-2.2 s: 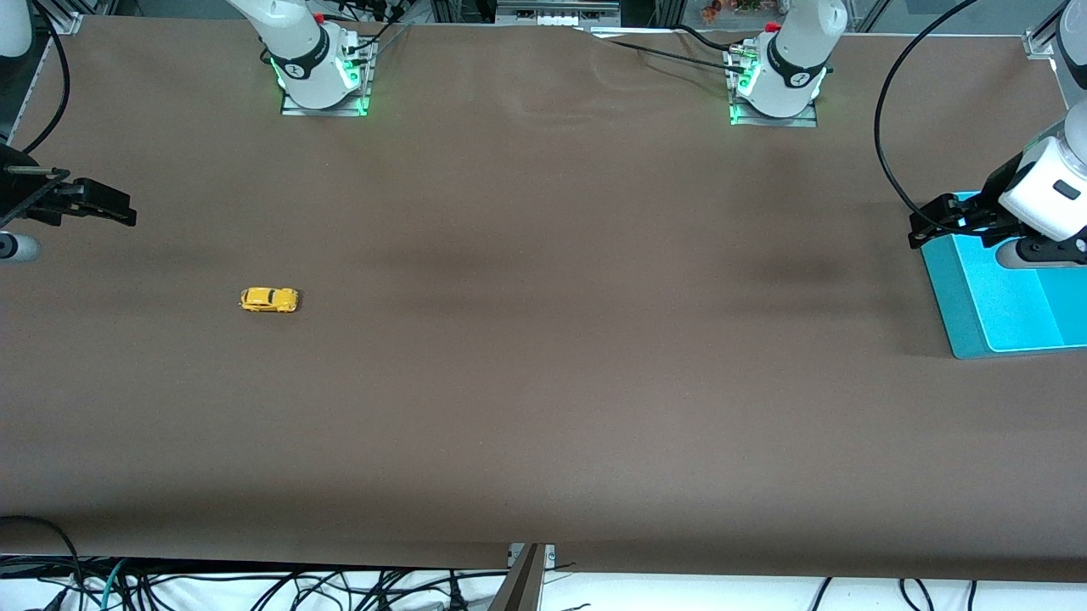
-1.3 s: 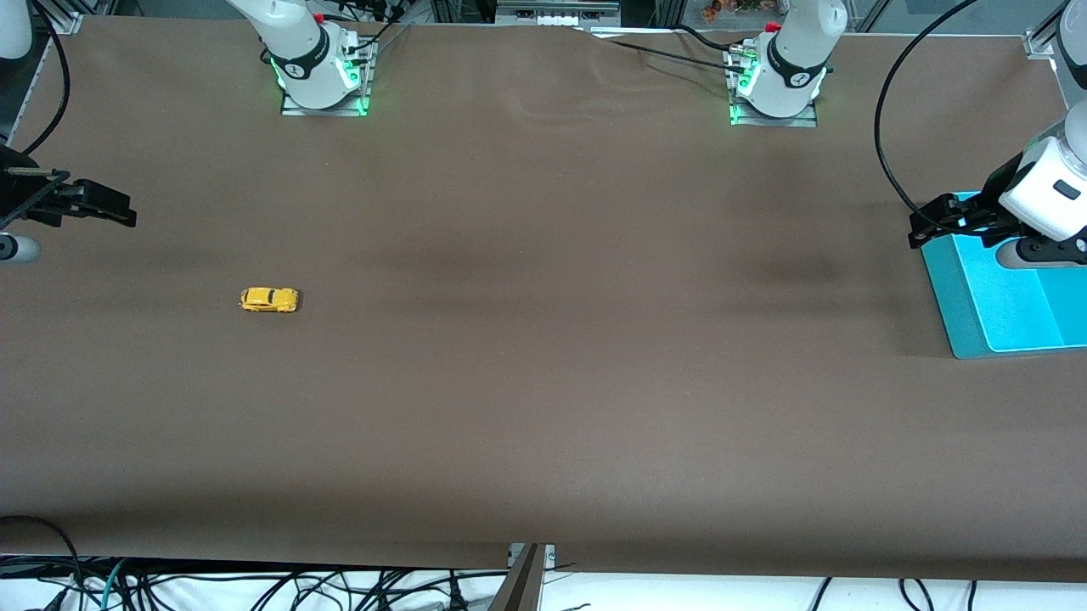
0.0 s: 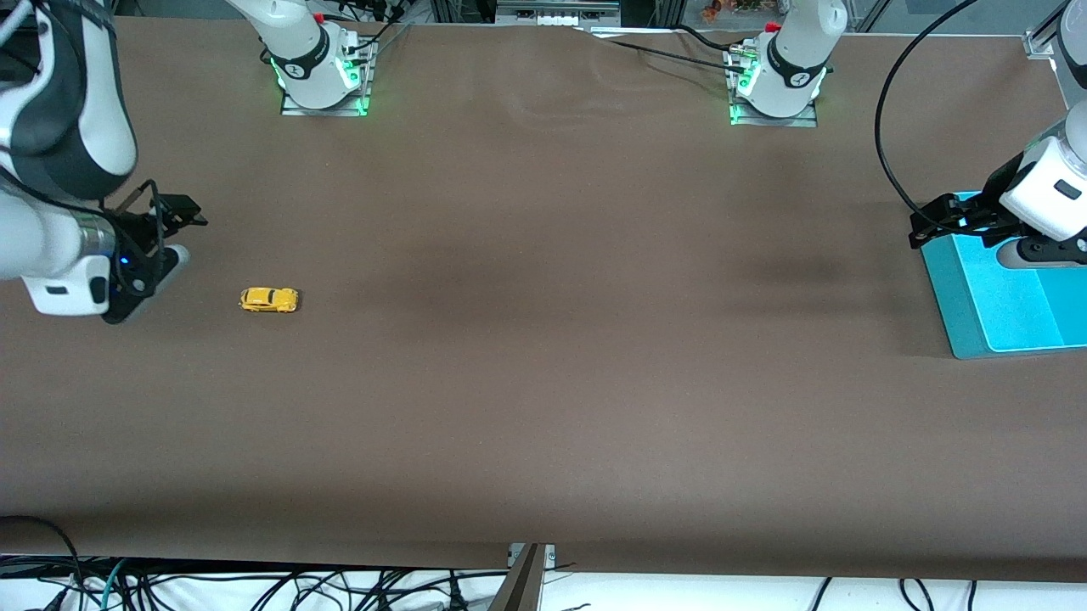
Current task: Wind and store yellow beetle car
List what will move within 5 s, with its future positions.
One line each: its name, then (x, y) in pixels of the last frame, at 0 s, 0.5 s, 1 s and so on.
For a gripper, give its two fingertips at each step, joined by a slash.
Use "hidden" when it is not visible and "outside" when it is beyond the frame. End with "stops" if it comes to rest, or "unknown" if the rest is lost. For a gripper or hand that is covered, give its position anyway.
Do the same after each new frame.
yellow beetle toy car: (268, 300) (268, 300) (268, 300) (268, 300) (268, 300) (269, 300) (270, 298) (251, 296) (210, 294) (196, 293) (284, 298)
robot's right gripper: (166, 269)/(203, 227) (222, 321)/(237, 274) (250, 324)/(260, 280) (252, 322)/(260, 280) (257, 319)/(265, 279) (259, 314)/(267, 276) (260, 307)/(263, 289) (251, 307)/(255, 289) (187, 301)/(192, 284) (177, 302)/(183, 283) (169, 317)/(180, 277)

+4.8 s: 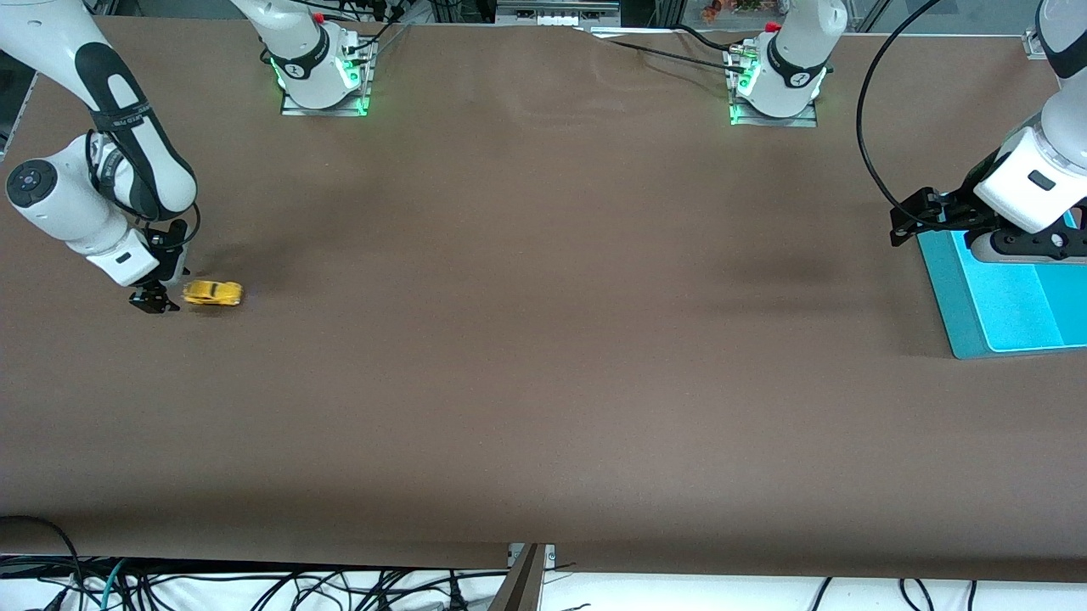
yellow beetle toy car: (212, 294) (387, 304) (611, 313) (796, 320) (898, 324) (915, 324) stops
robot's left gripper: (896, 239)/(963, 240) (896, 239)/(963, 240) (896, 239)/(963, 240) (896, 238)/(962, 240) (887, 236)/(951, 238) (895, 236)/(956, 246) (919, 256)/(968, 285) (922, 269)/(955, 310) (919, 292)/(941, 334) (912, 301)/(929, 342) (914, 315)/(923, 335)
robot's right gripper: (177, 310)/(185, 278) (168, 319)/(178, 279) (144, 332)/(166, 290) (129, 345)/(164, 301) (164, 331)/(208, 296) (199, 297)/(253, 280) (140, 281)/(201, 266) (22, 252)/(98, 245) (28, 243)/(105, 238) (55, 235)/(129, 231) (57, 237)/(130, 233)

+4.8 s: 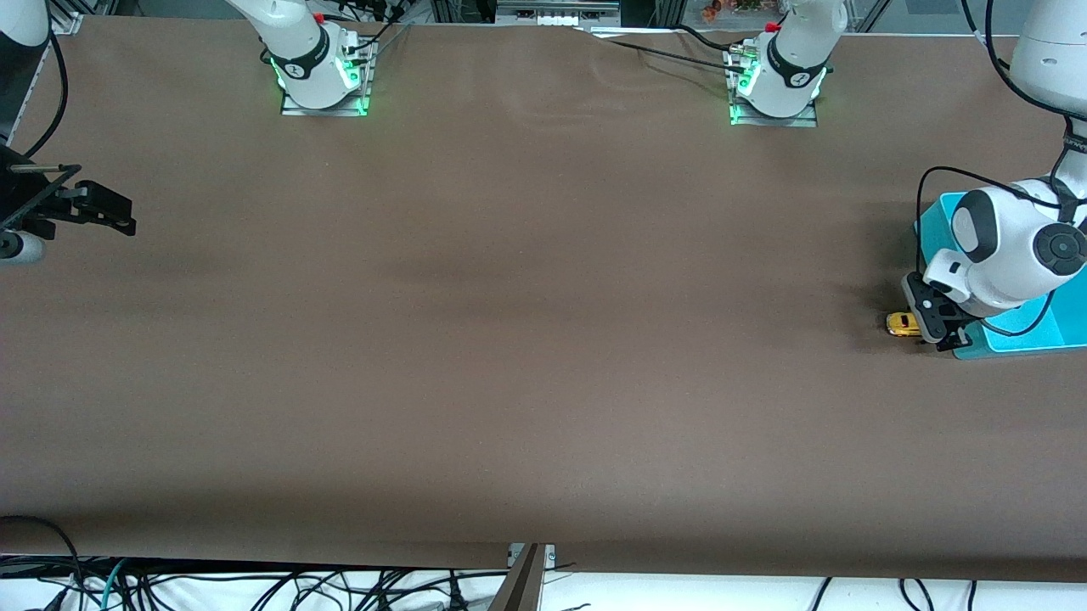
yellow beetle toy car: (915, 324) (915, 319) (923, 307) (962, 276) (1000, 244) (981, 242) (972, 244) stops
robot's left gripper: (912, 308)/(927, 341) (915, 316)/(923, 336) (923, 292)/(929, 314) (991, 244)/(996, 267) (1017, 226)/(1022, 247) (977, 232)/(982, 252) (996, 222)/(1007, 264) (1053, 216)/(1063, 266) (978, 235)/(1008, 285) (895, 246)/(943, 287) (892, 245)/(954, 270)

